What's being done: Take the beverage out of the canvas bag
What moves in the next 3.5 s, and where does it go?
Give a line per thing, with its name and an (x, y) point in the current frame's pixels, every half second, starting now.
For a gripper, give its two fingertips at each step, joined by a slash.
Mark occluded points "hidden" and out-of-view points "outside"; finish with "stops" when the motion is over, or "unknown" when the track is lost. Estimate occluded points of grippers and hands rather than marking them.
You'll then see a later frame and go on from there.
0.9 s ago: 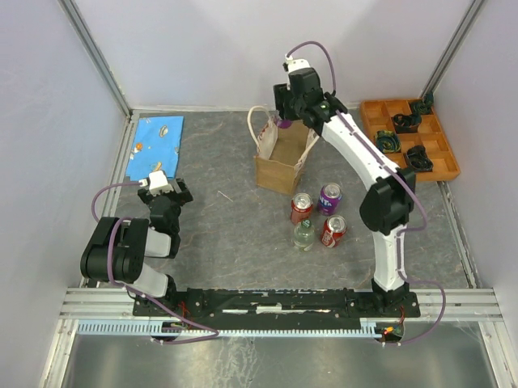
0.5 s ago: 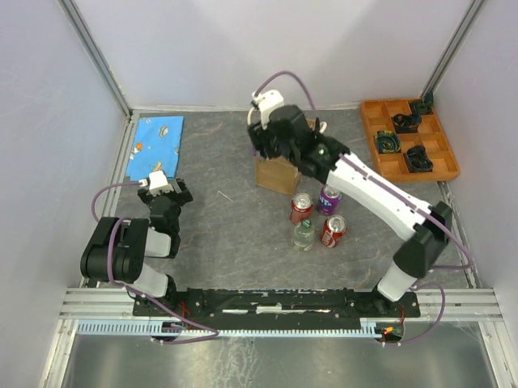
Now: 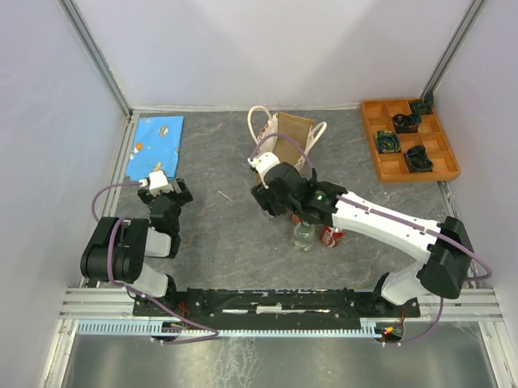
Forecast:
purple soda can: (270, 206) (269, 216) (269, 220) stops
robot's right gripper: (264, 206)/(281, 192) (262, 220)/(279, 207) (261, 226)/(277, 213) (257, 224)/(279, 206) (282, 163)/(310, 151) (371, 148)/(400, 154) (404, 155)/(432, 167) (414, 158)/(441, 174)

